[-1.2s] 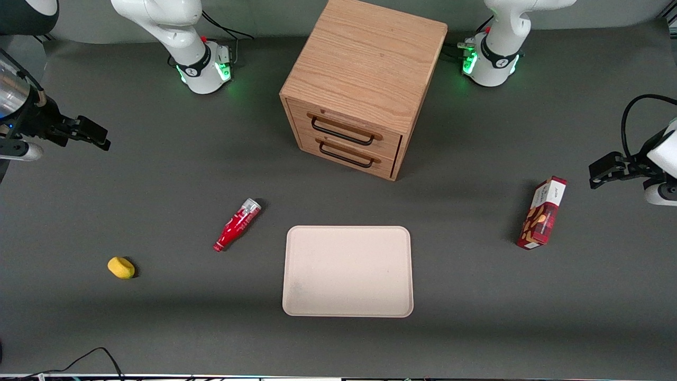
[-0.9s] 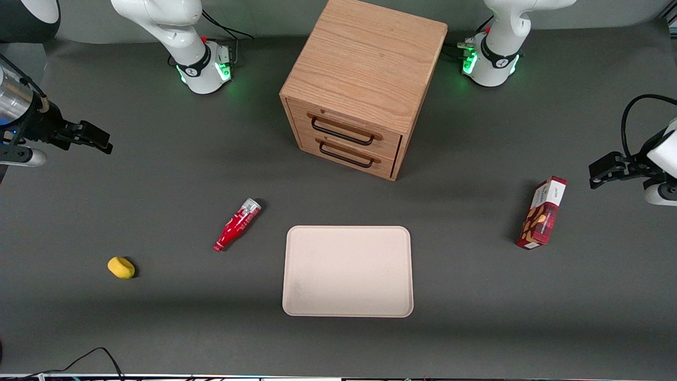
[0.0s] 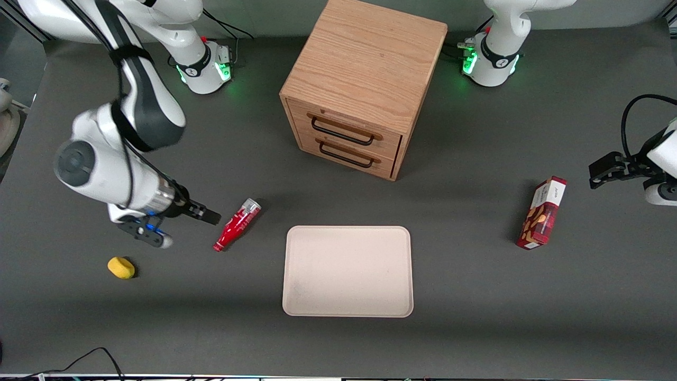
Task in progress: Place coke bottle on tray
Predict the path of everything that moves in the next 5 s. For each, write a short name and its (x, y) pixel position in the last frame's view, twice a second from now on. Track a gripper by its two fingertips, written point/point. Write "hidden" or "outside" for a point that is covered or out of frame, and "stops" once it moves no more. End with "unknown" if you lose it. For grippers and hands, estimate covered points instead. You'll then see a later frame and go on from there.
red coke bottle: (238, 224) (238, 224) (238, 224) (238, 224) (234, 234) (228, 247) (222, 260) (265, 267) (293, 260) stops
gripper: (191, 207)/(218, 220) (219, 211)/(243, 227) (221, 217)/(243, 233) (227, 221)/(242, 232) (230, 225)/(243, 234) (204, 234)/(219, 244) (208, 261)/(225, 269) (261, 273)/(278, 275) (284, 265)/(301, 265) stops

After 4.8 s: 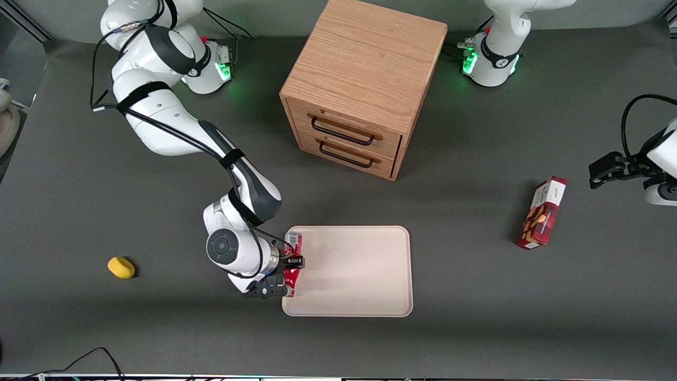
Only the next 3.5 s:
red coke bottle: (292, 264) (302, 265) (303, 266) (306, 266) (314, 267) (326, 269) (340, 271) (352, 273)
gripper: (284, 268)/(301, 266) (281, 270)/(308, 268) (281, 273)/(309, 270) (282, 273)/(309, 271) (285, 274)/(314, 270) (233, 274)/(264, 273) (149, 220)/(183, 222) (98, 173)/(136, 173)

